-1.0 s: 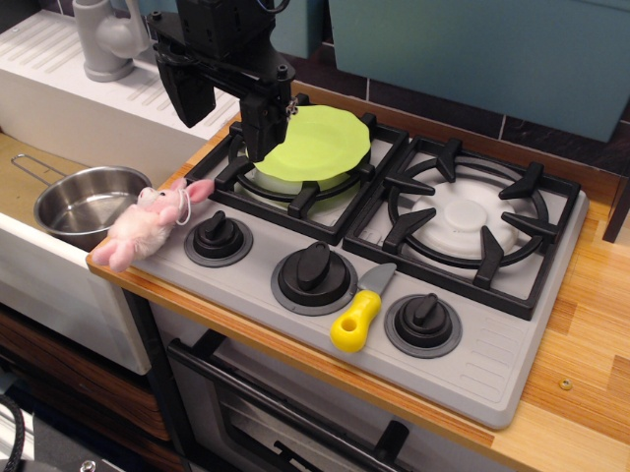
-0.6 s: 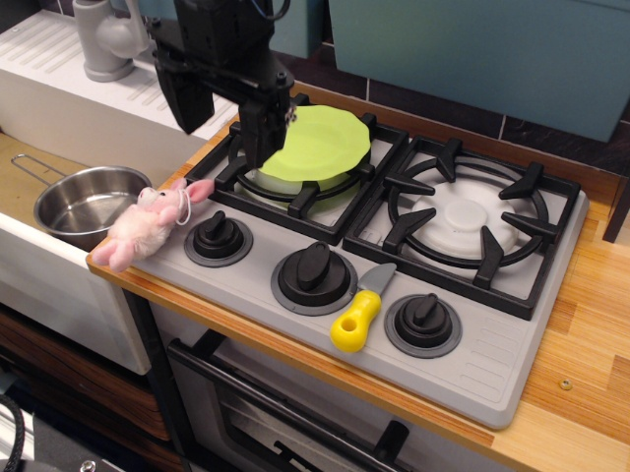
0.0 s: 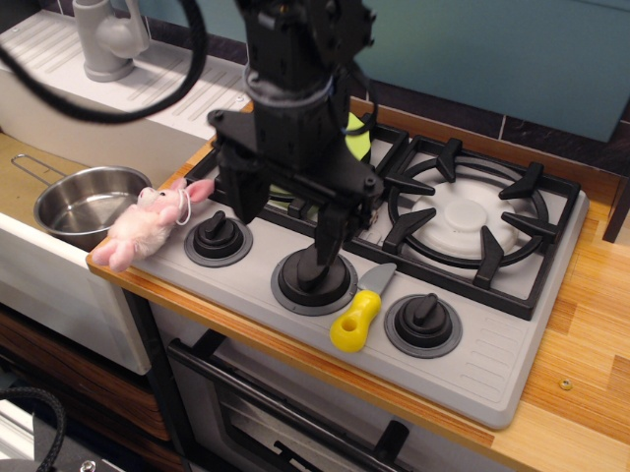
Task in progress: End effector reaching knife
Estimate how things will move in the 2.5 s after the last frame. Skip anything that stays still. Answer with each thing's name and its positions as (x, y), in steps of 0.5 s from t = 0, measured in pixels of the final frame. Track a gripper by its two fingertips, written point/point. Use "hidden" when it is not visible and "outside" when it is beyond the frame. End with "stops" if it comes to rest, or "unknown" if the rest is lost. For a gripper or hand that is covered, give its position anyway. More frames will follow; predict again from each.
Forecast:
black robot gripper: (246, 221)/(325, 263) (291, 300)/(375, 346) (305, 319)/(386, 363) (308, 328)/(382, 370) (318, 324)/(391, 368) (318, 324)/(391, 368)

